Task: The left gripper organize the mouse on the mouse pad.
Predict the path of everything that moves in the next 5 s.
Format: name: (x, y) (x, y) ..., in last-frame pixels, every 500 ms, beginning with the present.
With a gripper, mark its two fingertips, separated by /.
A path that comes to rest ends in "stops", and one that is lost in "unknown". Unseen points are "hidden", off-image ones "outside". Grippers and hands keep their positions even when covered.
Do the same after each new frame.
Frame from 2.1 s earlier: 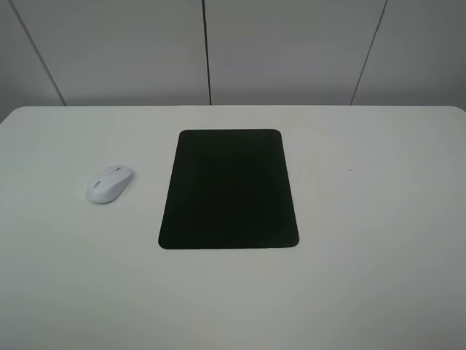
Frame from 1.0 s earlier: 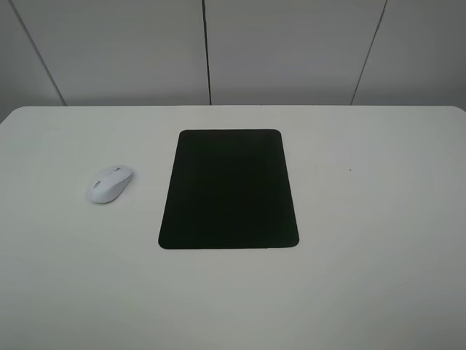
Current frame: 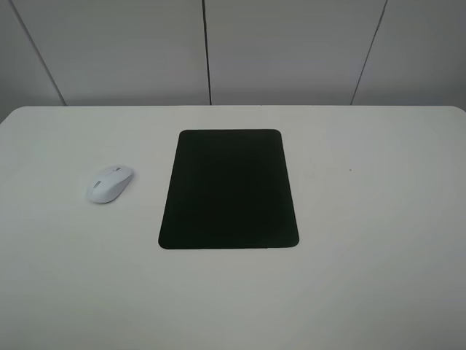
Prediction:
black robot gripper: outside outside (49, 168)/(15, 154) (96, 175)/(60, 158) (117, 182)/(80, 166) (121, 185)/(84, 171) (125, 191)/(87, 177) (127, 194)/(89, 182) (126, 192)/(92, 182) stops

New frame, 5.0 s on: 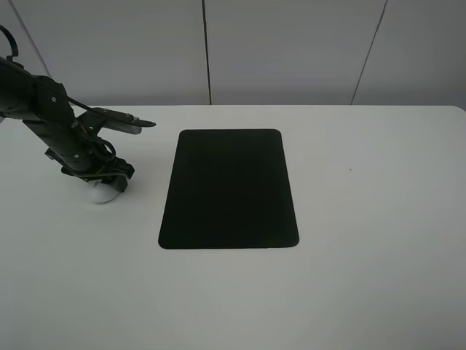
white computer mouse: (109, 184) (112, 162) (151, 149) (207, 155) (224, 162) (226, 163) (230, 166) stops
black robot gripper: (122, 192)/(92, 182) (129, 168)/(95, 161) (169, 152)/(133, 149) (225, 158)/(189, 156) (241, 164)/(207, 163) (243, 165)/(210, 165) (247, 168)/(214, 168) (247, 168)/(214, 168) (249, 168)/(212, 168) stops

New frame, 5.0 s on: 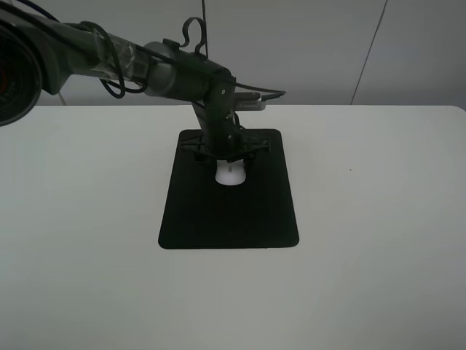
black robot gripper: (251, 168)/(209, 168) (251, 156)/(210, 155) (243, 135)/(204, 133) outside outside outside outside outside outside outside outside

